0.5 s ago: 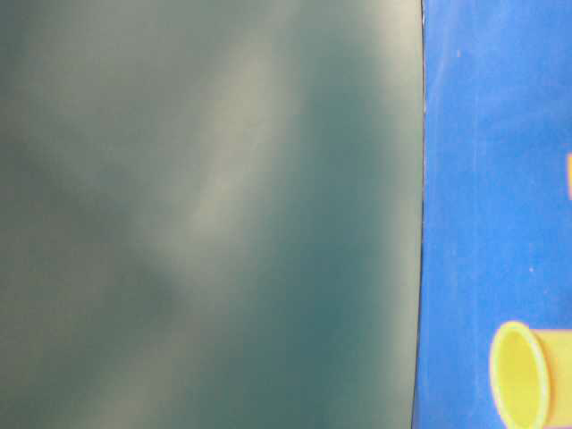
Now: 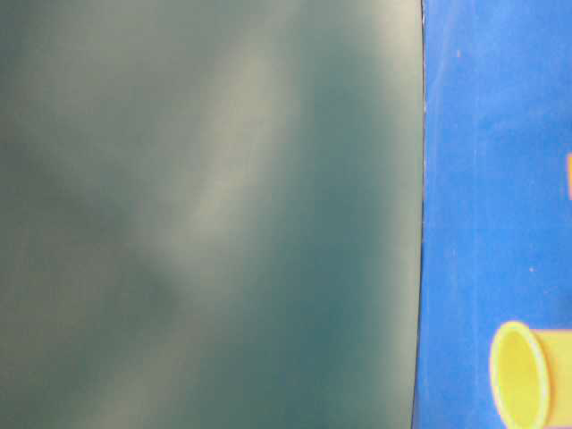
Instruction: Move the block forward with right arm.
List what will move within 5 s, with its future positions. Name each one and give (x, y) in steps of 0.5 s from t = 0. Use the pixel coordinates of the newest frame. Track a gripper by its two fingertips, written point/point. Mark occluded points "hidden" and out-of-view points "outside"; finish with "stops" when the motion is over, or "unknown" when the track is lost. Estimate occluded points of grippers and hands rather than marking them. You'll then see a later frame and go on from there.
orange block: (570, 176) (570, 176) (570, 176) (570, 176) (570, 176) (570, 176) (570, 176) (570, 176) hidden hidden (331, 82)
black robot gripper: outside outside outside (359, 147)/(340, 149) (464, 150)/(433, 156) (557, 145)/(521, 160) (570, 157)/(546, 179) outside outside outside (346, 85)/(324, 98)

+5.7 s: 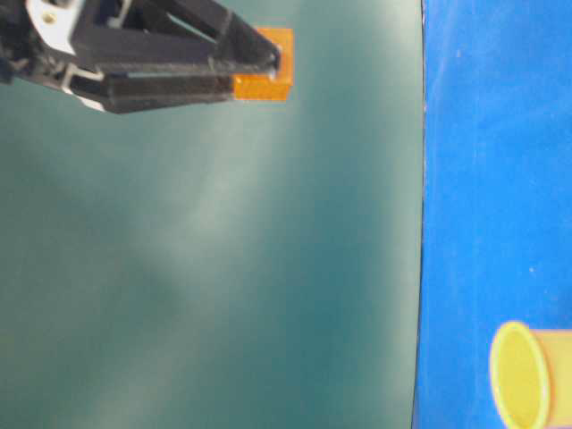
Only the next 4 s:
orange block: (263, 64) (207, 38) hidden hidden hidden hidden hidden hidden hidden
black robot gripper: (278, 63)/(256, 87) (222, 25)/(194, 61) outside outside outside outside outside outside outside

